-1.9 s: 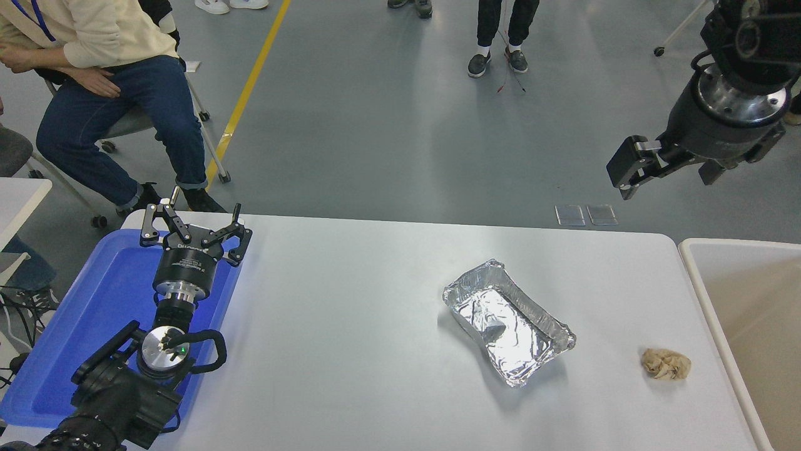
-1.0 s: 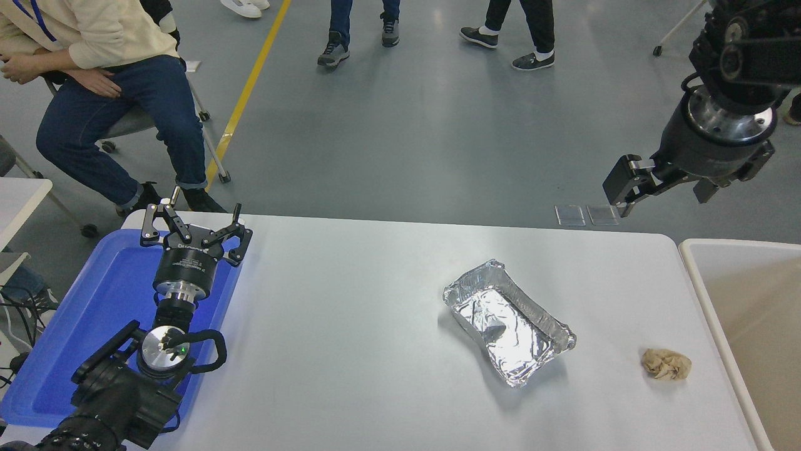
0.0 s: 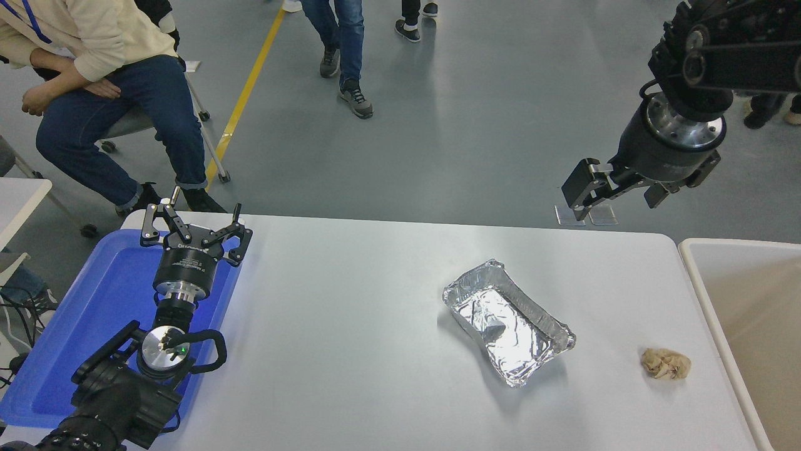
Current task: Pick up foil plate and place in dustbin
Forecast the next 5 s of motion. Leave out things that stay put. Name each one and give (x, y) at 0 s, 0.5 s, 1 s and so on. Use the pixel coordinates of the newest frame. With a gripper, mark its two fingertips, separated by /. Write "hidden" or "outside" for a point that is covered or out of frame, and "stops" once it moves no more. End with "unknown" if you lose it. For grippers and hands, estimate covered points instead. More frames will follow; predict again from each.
aluminium foil tray: (508, 322) (508, 322) (508, 322) (508, 322) (508, 322) (508, 322) (508, 322) (508, 322) (508, 320) (507, 310) (509, 305)
robot's right gripper: (583, 211)/(650, 201) (573, 215)/(640, 208) (568, 248)/(631, 244) (551, 264)/(606, 256) (535, 293)/(581, 270) (513, 298)/(555, 275) (511, 305)/(552, 284) (520, 315)/(561, 297) (526, 318)/(552, 307) (540, 315)/(540, 315) (543, 312)/(543, 312)

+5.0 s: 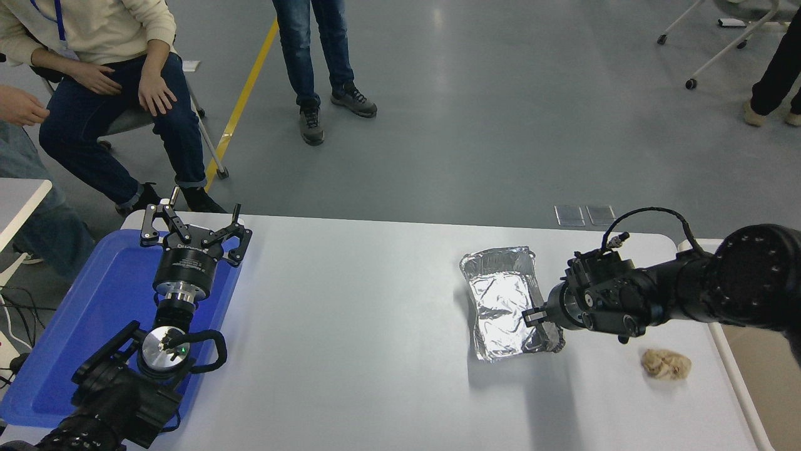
aluminium foil tray: (509, 304) (524, 285) (563, 237) (591, 197) (637, 177) (732, 187) (791, 207) hidden hidden hidden hidden
robot's right gripper: (543, 312)/(543, 312) (567, 290)/(567, 290) (614, 247)/(614, 247) (649, 201)/(649, 201) (682, 182)/(682, 182) outside outside outside outside outside outside

